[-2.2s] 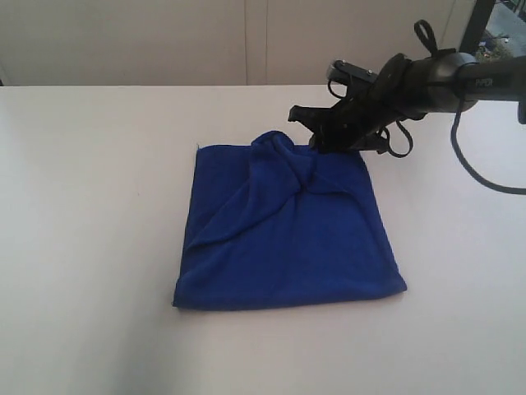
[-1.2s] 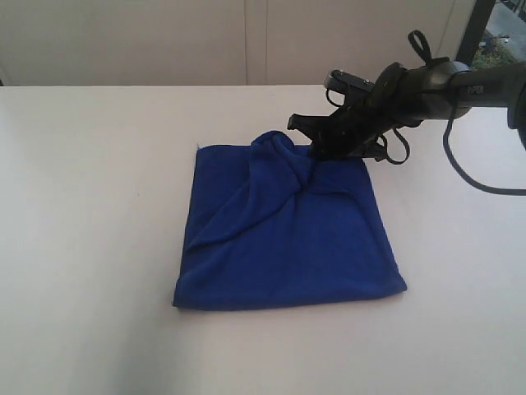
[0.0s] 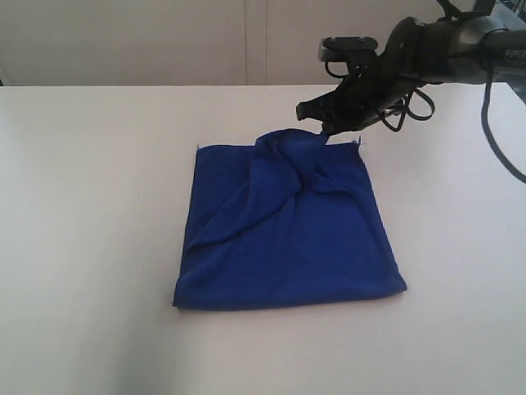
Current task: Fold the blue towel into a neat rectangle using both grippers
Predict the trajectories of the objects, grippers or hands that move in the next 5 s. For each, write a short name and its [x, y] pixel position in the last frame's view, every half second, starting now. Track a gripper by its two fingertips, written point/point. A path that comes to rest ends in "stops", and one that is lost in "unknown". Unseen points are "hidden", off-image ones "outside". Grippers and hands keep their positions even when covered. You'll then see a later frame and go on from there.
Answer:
robot's left gripper: outside outside outside outside [89, 203]/[92, 203] [249, 172]/[251, 173] [263, 167]/[265, 170] [295, 168]/[302, 183] [294, 176]/[306, 206] [284, 159]/[294, 187] [295, 165]/[297, 169]
robot's right gripper: [325, 132]/[326, 132] [328, 154]/[328, 154] [238, 128]/[238, 128] [310, 107]/[311, 107] [345, 152]/[345, 152] [350, 161]/[350, 161] [359, 150]/[359, 150] [353, 167]/[353, 167] stops

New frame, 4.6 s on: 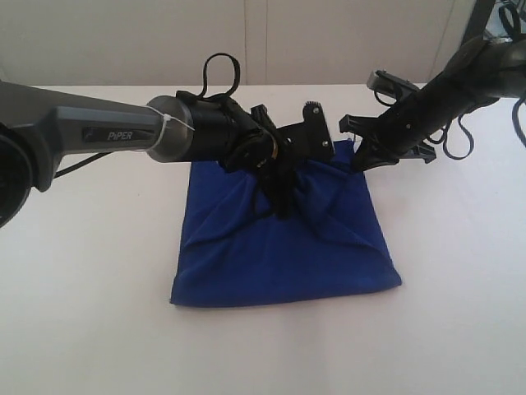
blue towel: [281, 225] [281, 225] [281, 223] [281, 215] [280, 222] [292, 232] [303, 241] [306, 239] [300, 226] [288, 229] [285, 223]
robot's left gripper: [288, 156]/[298, 184] [294, 167]/[295, 170] [253, 122]/[255, 124] [241, 106]/[244, 108] [198, 132]/[202, 133] [185, 182]/[189, 183] [189, 200]/[193, 201] [201, 165]/[205, 166] [199, 120]/[203, 120] [191, 132]/[195, 132] [188, 115]/[191, 115]
robot's right gripper: [352, 168]/[352, 168] [352, 168]/[352, 168] [354, 130]/[355, 130] [368, 110]/[368, 110] [397, 125]/[398, 125] [446, 111]/[446, 111] [460, 102]/[460, 101] [456, 95]/[457, 95] [435, 78]/[435, 78] [403, 118]/[403, 118] [386, 104]/[386, 104]

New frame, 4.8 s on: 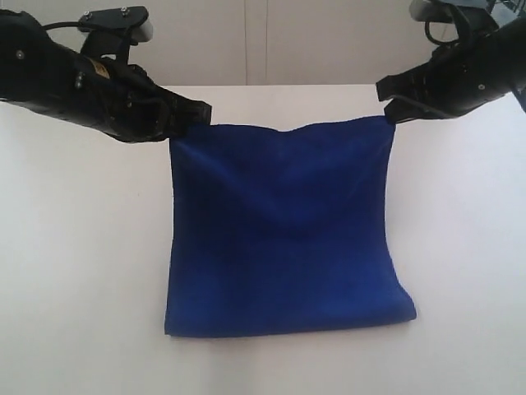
blue towel: [284, 230] [287, 214] [284, 211] [283, 208] [283, 215] [283, 219] stops
robot's left gripper: [181, 126]/[185, 126] [198, 91]/[201, 90] [200, 95]/[203, 95] [199, 101]/[202, 100] [202, 122]/[205, 121] [192, 130]/[216, 123] [140, 121]/[163, 115] [150, 137]/[153, 137] [200, 228]/[203, 228] [189, 259]/[192, 259] [187, 276]/[190, 277]
robot's right gripper: [389, 116]/[390, 116] [379, 94]/[380, 94] [367, 97]/[367, 97] [362, 99]/[362, 99] [352, 122]/[353, 122] [339, 123]/[353, 121] [352, 104]/[365, 104] [373, 144]/[373, 144] [382, 220]/[383, 220] [377, 242]/[378, 242] [378, 265]/[378, 265]

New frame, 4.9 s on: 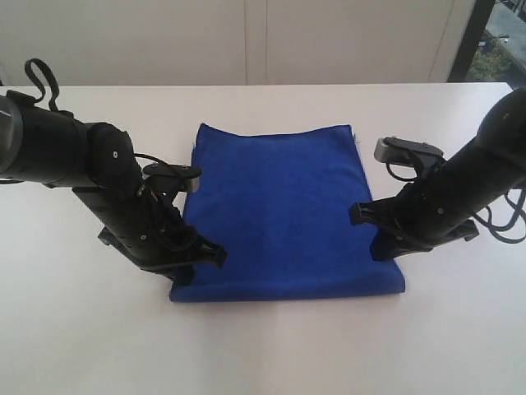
robot's left gripper: [187, 276]/[190, 277] [187, 276]/[190, 277] [182, 276]/[185, 276] [182, 276]/[185, 276] [183, 256]/[186, 257] [165, 228]/[167, 230] [163, 232]/[165, 235] [163, 232]/[165, 235] [163, 232]/[165, 235] [156, 247]/[157, 249] [155, 261]/[156, 264]
robot's right gripper: [374, 257]/[374, 257] [382, 274]/[382, 274] [378, 275]/[378, 275] [374, 275]/[374, 275] [380, 223]/[381, 223] [387, 224]/[387, 224] stops

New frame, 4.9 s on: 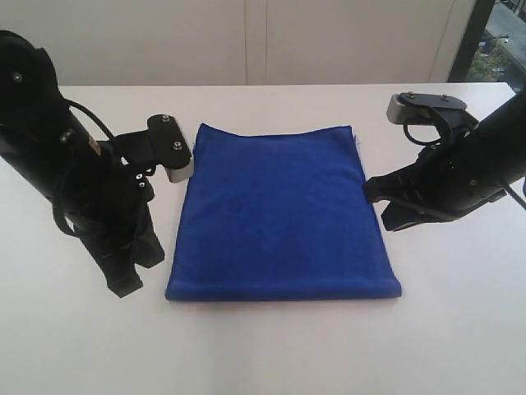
blue towel: [280, 220] [280, 220] [280, 220] [280, 220] [280, 220] [280, 220] [280, 222] [278, 222] [268, 230] [259, 237] [257, 238]
robot's left gripper: [154, 254]/[155, 257] [155, 274]/[156, 277] [155, 279]/[156, 282] [152, 292]/[152, 307] [164, 268]/[160, 306] [168, 280]/[165, 318] [166, 299]/[166, 303] [164, 293]/[164, 297] [132, 304]/[131, 309] [130, 311]/[130, 316] [129, 314]/[128, 318]
robot's right gripper: [387, 224]/[387, 224] [387, 224]/[387, 224] [387, 223]/[387, 223] [386, 222]/[386, 222] [385, 222]/[385, 222] [385, 222]/[385, 222] [386, 225]/[386, 225] [386, 225]/[386, 225] [387, 242]/[387, 242] [370, 323]/[372, 318] [370, 339]/[374, 310]

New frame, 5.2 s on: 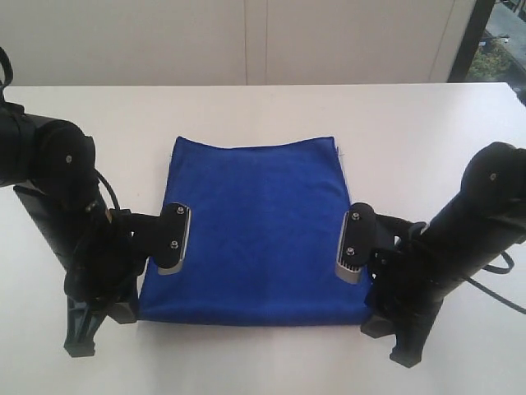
blue towel: [257, 238] [257, 239] [257, 245] [255, 240] [263, 224] [263, 206] [262, 198] [261, 195] [261, 194] [262, 196] [262, 200]
robot's left gripper: [129, 314]/[128, 318] [129, 314]/[128, 318] [125, 319]/[125, 323] [112, 308]/[113, 313] [133, 224]/[136, 227] [149, 148]/[153, 149] [165, 146]/[169, 147] [172, 144]/[176, 145] [173, 146]/[176, 147] [176, 149]/[179, 150] [165, 144]/[193, 158]
robot's right gripper: [367, 337]/[371, 308] [368, 337]/[369, 325] [368, 335]/[368, 333] [373, 309]/[373, 307] [393, 233]/[394, 231] [356, 150]/[357, 149] [348, 145]/[349, 144] [347, 148]/[348, 147] [348, 143]/[348, 142] [346, 142]/[351, 138] [337, 147]/[361, 128]

